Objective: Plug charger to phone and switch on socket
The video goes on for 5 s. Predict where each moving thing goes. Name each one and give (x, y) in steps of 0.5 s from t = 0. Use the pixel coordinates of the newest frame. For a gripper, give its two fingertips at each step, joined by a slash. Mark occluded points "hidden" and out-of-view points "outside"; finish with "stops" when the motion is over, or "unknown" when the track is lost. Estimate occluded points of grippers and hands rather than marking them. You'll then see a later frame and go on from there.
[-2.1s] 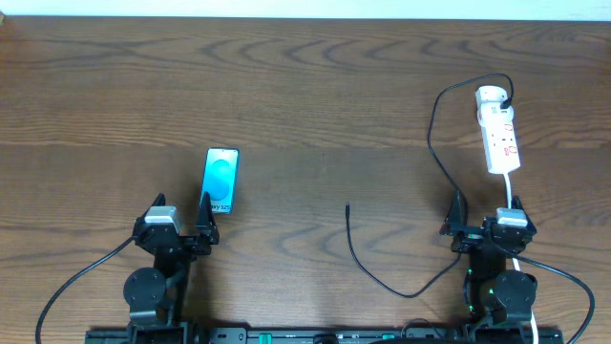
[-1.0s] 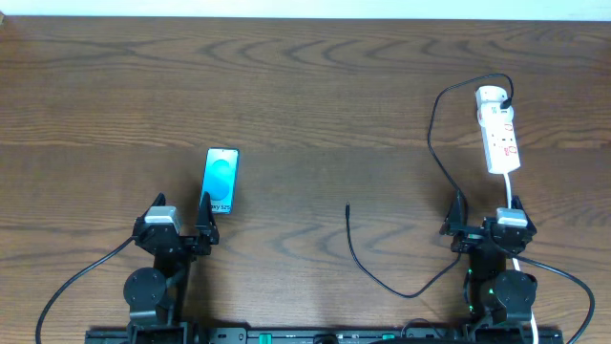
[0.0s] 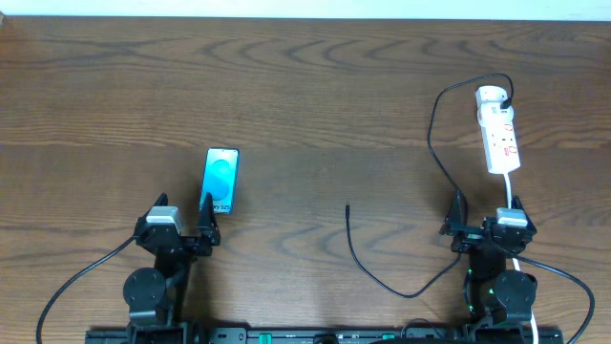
robot's left gripper: (168, 196)/(210, 198) (154, 142)/(200, 142) (169, 107)/(210, 104) (171, 126)/(219, 121) (185, 168)/(228, 164) (189, 178)/(231, 174) (200, 170)/(243, 173) (203, 176)/(245, 177) (202, 175)/(244, 176) (202, 177)/(244, 178) (204, 179)/(245, 180)

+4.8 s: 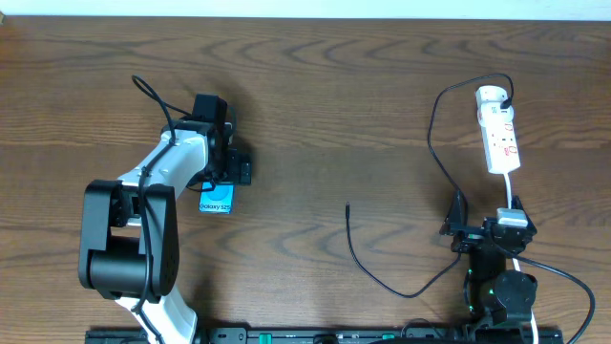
blue Galaxy phone: (220, 181) (220, 181) (220, 181) (221, 180) (222, 180) (222, 180) (222, 179) (226, 162) (243, 138) (261, 128) (259, 110)
robot's left gripper: (204, 179)/(246, 180) (204, 179)/(245, 180) (204, 180)/(245, 180) (208, 180)/(241, 180) (210, 180)/(239, 180) (210, 179)/(239, 179) (210, 179)/(239, 179) (216, 173)/(244, 172) (229, 139)/(257, 128) (271, 142)/(278, 109) (263, 130)/(259, 91)

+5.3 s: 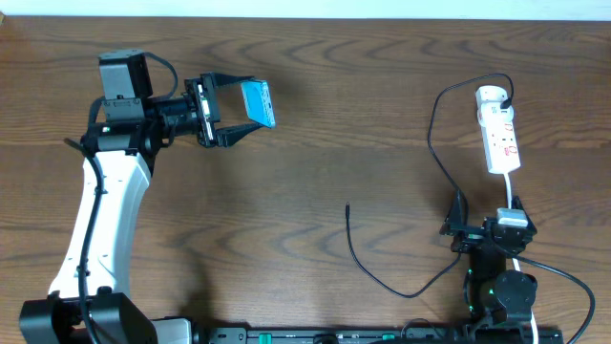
blue Galaxy phone: (257, 102) (257, 100) (243, 121) (210, 162) (204, 164) (204, 164) (204, 164) (205, 167) (209, 170) (228, 171) (241, 170)
robot's left gripper: (264, 121)/(258, 81) (264, 119)/(257, 80) (244, 138)/(249, 105) (201, 173)/(216, 144) (193, 175)/(210, 146) (193, 175)/(210, 146) (194, 176)/(210, 147) (196, 177)/(209, 147) (203, 185)/(207, 152) (225, 188)/(230, 155) (241, 186)/(246, 153)
robot's right gripper: (457, 192)/(512, 198) (457, 192)/(512, 198) (457, 192)/(512, 198) (457, 192)/(512, 198) (458, 192)/(512, 198) (447, 186)/(498, 185) (389, 121)/(420, 111) (358, 116)/(361, 126) (298, 140)/(312, 143) (276, 153)/(295, 152) (264, 160)/(284, 158)

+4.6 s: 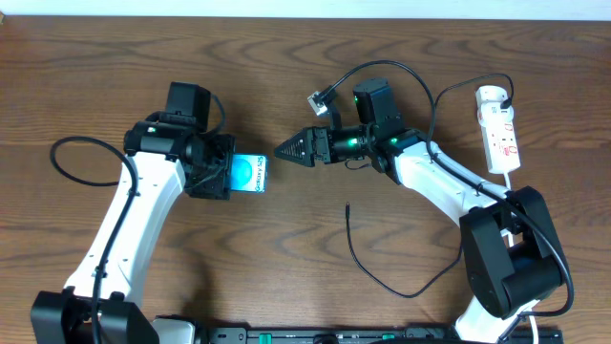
blue Galaxy phone: (232, 171) (243, 170) (250, 169) (255, 168) (257, 168) (257, 168) (257, 168) (257, 168) (257, 168) (257, 168) (263, 165)
robot's left gripper: (229, 188)/(233, 155) (241, 186)/(246, 153) (250, 185)/(253, 151) (259, 187)/(261, 153) (260, 187)/(261, 153) (260, 187)/(260, 153) (260, 187)/(260, 153) (259, 186)/(260, 153) (259, 187)/(260, 153) (257, 191)/(259, 147) (260, 174)/(271, 128)
robot's right gripper: (276, 152)/(295, 151) (264, 160)/(283, 158) (255, 164)/(274, 162) (257, 163)/(270, 166) (255, 166)/(264, 168) (256, 167)/(262, 168) (258, 167)/(261, 168) (260, 167)/(260, 167) (260, 167)/(260, 167) (260, 167)/(260, 167) (266, 162)/(266, 162)

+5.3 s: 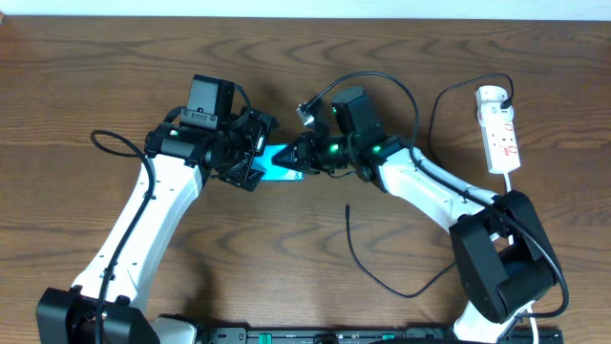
blue Galaxy phone: (268, 162) (271, 144) (273, 125) (272, 111) (267, 106) (266, 96) (267, 84) (267, 83) (270, 83) stops
robot's left gripper: (267, 170)/(282, 127) (266, 157)/(285, 116) (267, 143)/(282, 105) (261, 133)/(272, 96) (265, 114)/(267, 78) (263, 88)/(262, 56) (263, 75)/(262, 56) (265, 71)/(266, 62) (267, 68)/(267, 66) stops
robot's right gripper: (275, 160)/(276, 160) (320, 131)/(320, 132) (302, 105)/(302, 105) (277, 115)/(277, 115) (270, 108)/(270, 108) (269, 91)/(269, 91) (269, 85)/(269, 85) (269, 85)/(269, 85) (270, 84)/(270, 84) (270, 84)/(270, 84) (267, 70)/(264, 106)

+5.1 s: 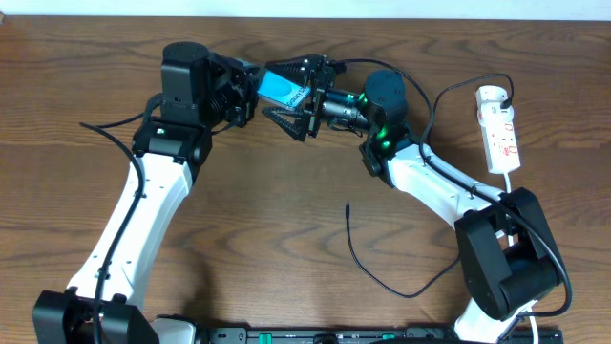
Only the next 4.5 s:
blue Galaxy phone: (273, 84) (258, 90) (242, 96) (230, 102) (229, 107) (230, 116) (237, 117) (245, 119) stops
robot's left gripper: (266, 70)/(266, 68) (218, 76)/(218, 74) (223, 81)/(224, 79) (231, 86)/(231, 85) (231, 92)/(232, 91) (236, 102)/(236, 100) (258, 106)/(258, 105) stops
robot's right gripper: (268, 67)/(264, 109) (271, 72)/(272, 114) (283, 96)/(294, 132) (297, 144)/(323, 170) (318, 147)/(355, 168) (334, 160)/(377, 176) (339, 178)/(384, 187) (332, 199)/(375, 203) (327, 209)/(364, 211) (329, 216)/(363, 218)

